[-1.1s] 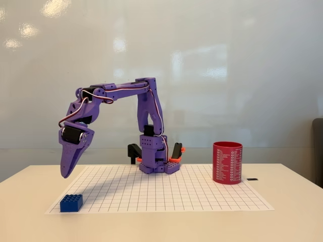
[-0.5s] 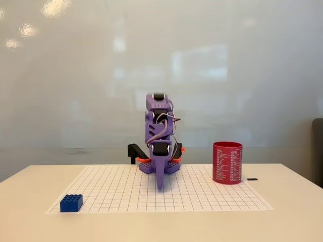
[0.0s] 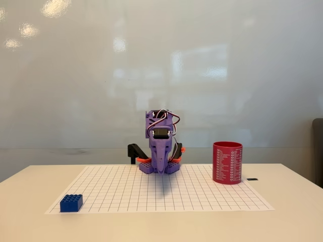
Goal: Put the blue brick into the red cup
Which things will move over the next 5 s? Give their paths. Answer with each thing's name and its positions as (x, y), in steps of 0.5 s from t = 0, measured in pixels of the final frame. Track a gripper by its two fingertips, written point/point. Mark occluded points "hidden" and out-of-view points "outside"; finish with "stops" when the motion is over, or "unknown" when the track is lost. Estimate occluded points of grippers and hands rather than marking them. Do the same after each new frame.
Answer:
blue brick: (71, 203) (71, 203) (71, 203) (71, 203) (71, 203) (71, 203) (71, 203) (71, 203) (71, 203) (74, 199) (69, 178)
gripper: (162, 175)/(162, 175) (165, 154)/(165, 154) (163, 142)/(163, 142) (115, 159)/(115, 159) (89, 174)/(87, 174) (97, 178)/(90, 183) (79, 186)/(70, 191) (83, 188)/(77, 193) (89, 191)/(72, 211) (87, 197)/(74, 211) (78, 199)/(72, 203)

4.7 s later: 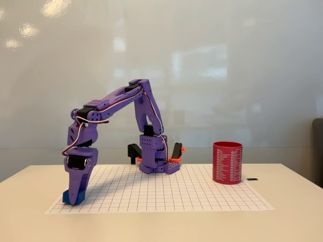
blue brick: (74, 197) (66, 166) (124, 119) (197, 105) (221, 122) (224, 138) hidden hidden hidden hidden hidden
gripper: (80, 200)/(75, 204) (73, 194)/(67, 196) (122, 116)/(121, 109) (216, 113)/(224, 108) (219, 133)/(228, 131) (220, 140)/(230, 139) (214, 133)/(252, 131) (218, 137)/(223, 137) (219, 148)/(219, 148) (152, 88)/(152, 88) (158, 100)/(158, 100)

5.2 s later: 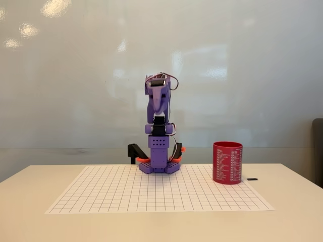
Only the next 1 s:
gripper: (158, 117)/(158, 117) (157, 177)/(157, 177) (157, 177)/(157, 177)

